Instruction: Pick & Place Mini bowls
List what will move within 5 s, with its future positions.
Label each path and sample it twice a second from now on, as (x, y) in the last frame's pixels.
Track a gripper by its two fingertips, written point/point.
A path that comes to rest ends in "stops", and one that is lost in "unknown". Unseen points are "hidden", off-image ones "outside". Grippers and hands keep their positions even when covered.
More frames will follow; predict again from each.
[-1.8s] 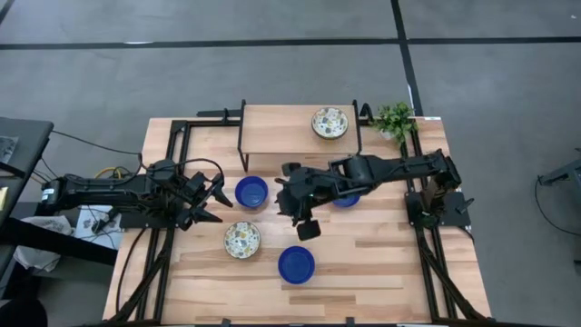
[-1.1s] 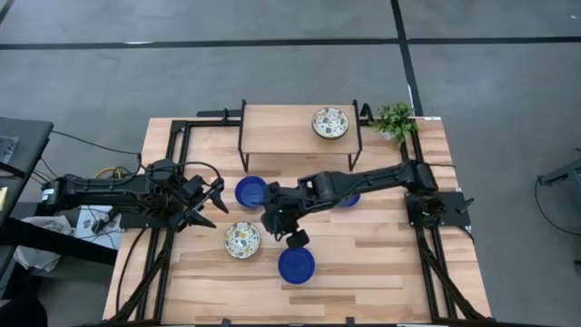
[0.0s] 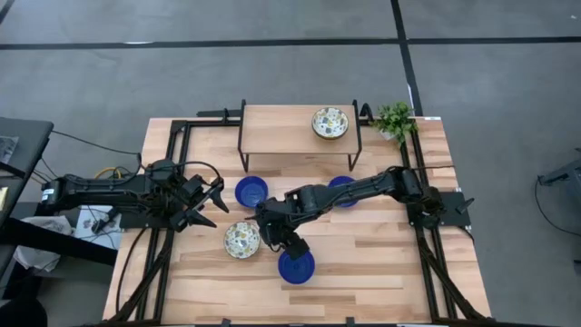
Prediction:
robot's left gripper: (229, 214)/(216, 227) (229, 214)/(216, 227) (232, 212)/(220, 223) (239, 211)/(229, 222) (240, 211)/(230, 222) (240, 210)/(230, 222) (242, 205)/(234, 216) (243, 204)/(235, 215) (244, 205)/(237, 215) (255, 221)/(250, 230) (255, 226)/(253, 236)
robot's right gripper: (277, 245)/(270, 234) (268, 251)/(259, 241) (272, 229)/(269, 222) (282, 202)/(282, 201) (305, 180)/(305, 180) (328, 173)/(328, 173) (332, 160)/(332, 160) (349, 166)/(349, 166) (370, 176)/(370, 176) (381, 172)/(381, 172) (381, 170)/(381, 170)

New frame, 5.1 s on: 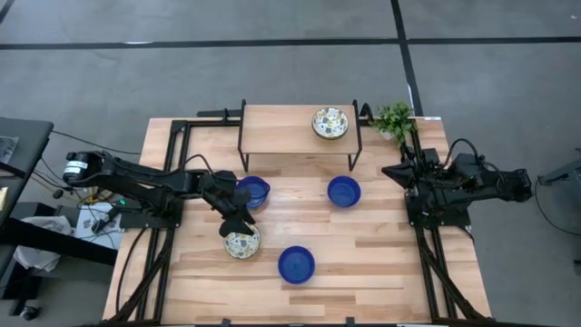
robot's left gripper: (255, 226)/(253, 235) (256, 225)/(253, 235) (243, 217)/(243, 230) (241, 230)/(239, 244) (247, 229)/(246, 244) (245, 235)/(246, 250) (250, 233)/(250, 248) (252, 233)/(253, 248) (259, 234)/(260, 249) (259, 233)/(260, 249) (259, 237)/(261, 257)

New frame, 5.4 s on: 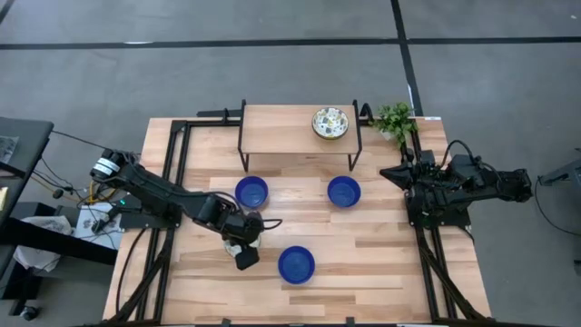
robot's left gripper: (251, 240)/(256, 259) (245, 242)/(252, 261) (241, 247)/(249, 266) (243, 247)/(250, 267) (244, 246)/(251, 265) (245, 246)/(250, 261) (245, 252)/(248, 260) (247, 252)/(248, 253) (246, 250)/(246, 251) (244, 257)/(244, 257) (249, 259)/(249, 260)

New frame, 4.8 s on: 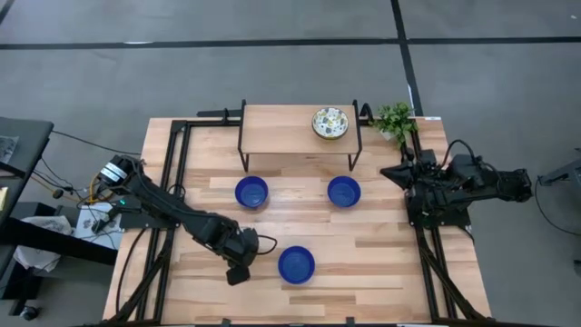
robot's left gripper: (244, 259)/(244, 260) (257, 253)/(257, 253) (282, 236)/(282, 237) (299, 226)/(299, 227) (289, 220)/(289, 220) (283, 221)/(282, 221) (278, 228)/(278, 229) (273, 231)/(273, 231) stops
robot's right gripper: (380, 171)/(380, 171) (382, 169)/(382, 169) (383, 167)/(383, 167) (360, 176)/(360, 176) (336, 182)/(336, 182) (334, 189)/(334, 189) (327, 189)/(327, 189) (317, 202)/(316, 202) (311, 208)/(308, 206) (307, 213)/(303, 211) (306, 215)/(302, 213)

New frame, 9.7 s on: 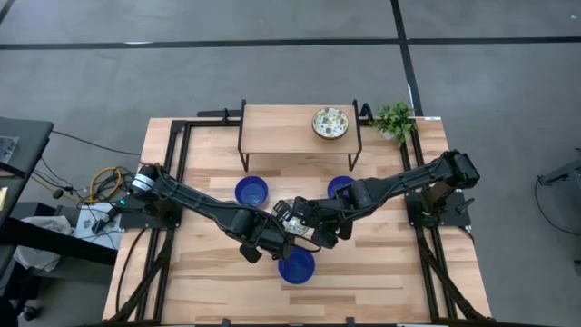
floral patterned bowl: (290, 219) (287, 209) (285, 206) (287, 206) (288, 206) (289, 202) (294, 199) (296, 196) (295, 192) (293, 187) (294, 178)
robot's left gripper: (283, 227)/(282, 228) (290, 223)/(287, 228) (291, 218)/(286, 227) (293, 210)/(286, 223) (293, 214)/(284, 227) (294, 208)/(286, 224) (285, 203)/(278, 219) (272, 186)/(267, 205) (255, 188)/(252, 206) (236, 183)/(236, 201) (234, 190)/(235, 207)
robot's right gripper: (304, 221)/(304, 221) (302, 218)/(302, 218) (303, 217)/(303, 217) (305, 216)/(305, 216) (305, 217)/(305, 217) (305, 213)/(305, 213) (308, 210)/(308, 210) (309, 206)/(309, 206) (307, 202)/(307, 202) (308, 198)/(308, 198) (309, 188)/(309, 188)

